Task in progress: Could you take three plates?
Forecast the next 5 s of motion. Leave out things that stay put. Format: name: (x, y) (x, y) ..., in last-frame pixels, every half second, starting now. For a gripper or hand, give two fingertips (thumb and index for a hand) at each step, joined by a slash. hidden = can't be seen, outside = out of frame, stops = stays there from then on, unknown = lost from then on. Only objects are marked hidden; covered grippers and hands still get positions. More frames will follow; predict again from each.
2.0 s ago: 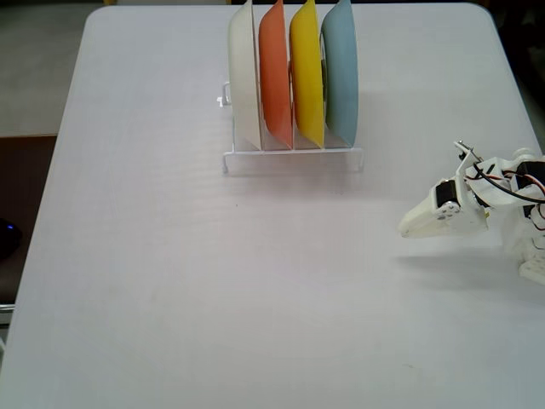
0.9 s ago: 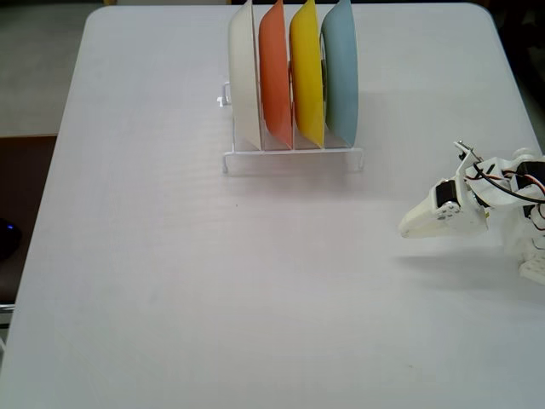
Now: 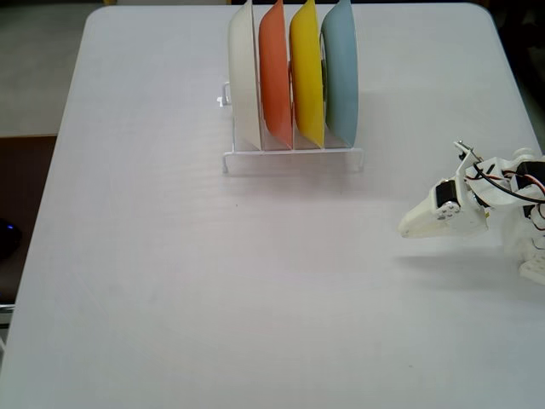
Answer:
blue plate: (341, 72) (341, 72) (341, 72) (341, 72) (341, 72) (341, 72) (342, 70) (350, 56) (370, 29) (389, 56) (381, 112)
gripper: (399, 225)/(399, 225) (399, 225)/(399, 225) (399, 225)/(399, 225) (396, 158)/(396, 158) (394, 72)/(394, 72) (373, 50)/(354, 36) (357, 47)/(335, 36) (351, 20)/(351, 20) outside outside (417, 19)/(418, 18)

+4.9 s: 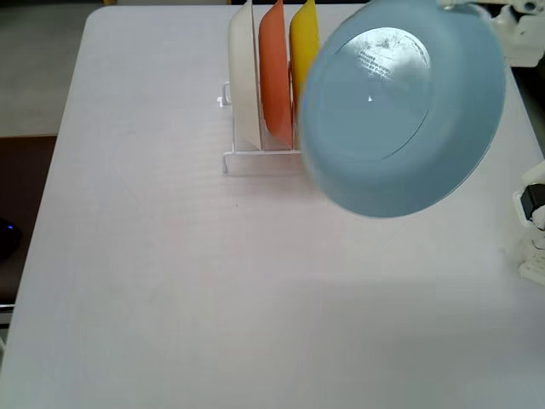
blue plate: (402, 106) (299, 137) (258, 124) hidden hidden hidden hidden hidden hidden hidden hidden
yellow plate: (307, 72) (307, 72) (307, 72) (307, 72) (307, 72) (307, 72) (307, 72) (311, 69) (328, 51) (355, 30) (395, 27)
human hand: outside (0, 128)/(7, 145) (128, 90)/(163, 120) outside outside outside outside outside outside outside outside
gripper: (431, 9)/(431, 8) (345, 35)/(346, 34) (310, 32)/(311, 31) (301, 38)/(301, 37) (298, 46)/(307, 9) (336, 35)/(335, 31) (337, 39)/(327, 25) (321, 45)/(301, 29) (327, 24)/(326, 23) outside outside

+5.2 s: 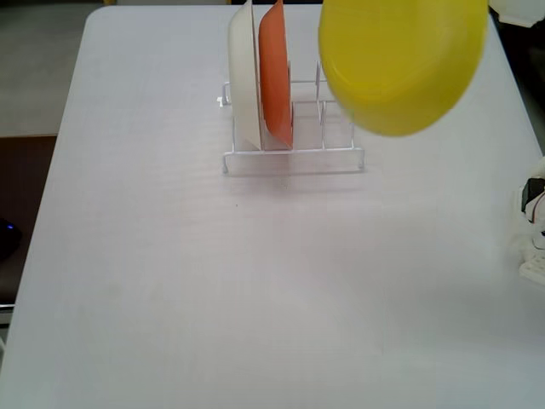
yellow plate: (404, 36) (320, 97) (270, 95) (250, 94) (245, 95) (237, 102) (96, 135) hidden hidden hidden hidden
orange plate: (276, 73) hidden hidden hidden hidden hidden (276, 73) (276, 73) (276, 73) (276, 73) (290, 63)
human hand: outside outside outside (141, 190)/(158, 187) (193, 172)/(205, 166) (189, 178)/(201, 173) (51, 207)/(77, 223) outside outside outside outside
gripper: outside (384, 7)/(385, 6) (336, 4)/(337, 4) (326, 7)/(327, 6) (324, 9)/(325, 8) (305, 26)/outside (335, 14)/outside (331, 12)/outside (305, 34)/(291, 11) (274, 45)/(264, 30) (295, 16)/(294, 16)

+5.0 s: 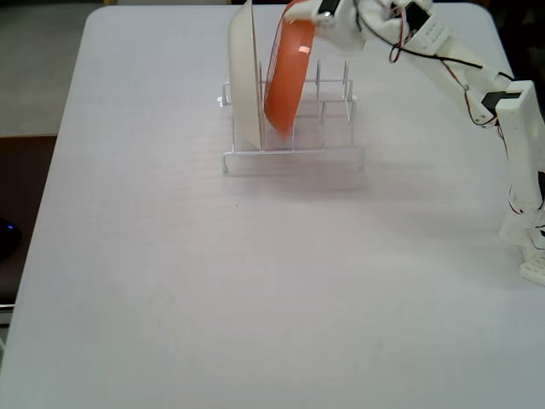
orange plate: (290, 63) (330, 36) (373, 40) (355, 95) (325, 95) (300, 95) (297, 95) (290, 94) hidden hidden hidden
human hand: outside outside outside outside outside (129, 197)/(147, 202) (240, 178)/(246, 171) (233, 176)/(244, 176) outside outside outside
gripper: (295, 16)/(294, 16) outside outside (399, 16)/(400, 16) (369, 21)/(369, 20) (364, 19)/(364, 19) (362, 20)/(363, 20) (347, 30)/(374, 3) (365, 87)/(368, 46) (384, 126)/(384, 125) (398, 168)/(398, 167)

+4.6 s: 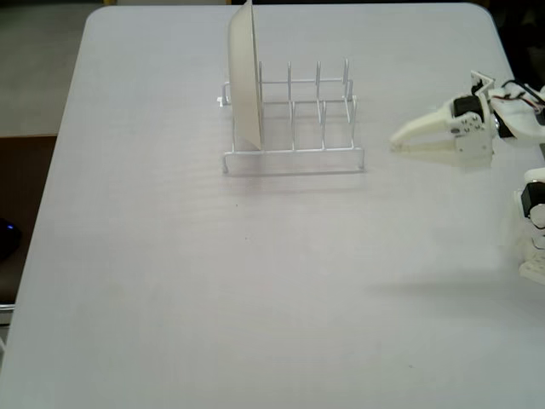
gripper: (390, 136)/(390, 135) (397, 175)/(397, 175) (394, 203)/(394, 203) (392, 215)/(392, 215) (397, 221)/(397, 221) stops

